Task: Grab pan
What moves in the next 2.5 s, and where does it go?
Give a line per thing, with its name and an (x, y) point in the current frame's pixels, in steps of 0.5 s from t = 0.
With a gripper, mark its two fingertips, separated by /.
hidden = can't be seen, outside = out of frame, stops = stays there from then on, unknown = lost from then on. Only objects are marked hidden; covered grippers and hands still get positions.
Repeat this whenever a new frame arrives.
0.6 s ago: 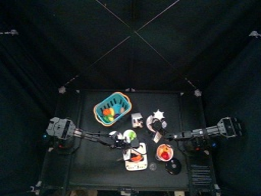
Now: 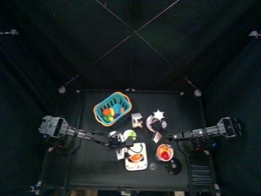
robot's left gripper: (131, 148)/(131, 157) (131, 144)/(131, 153) (132, 144)/(133, 152) (133, 144)/(134, 152) (133, 144)/(133, 151) (133, 145)/(133, 149)

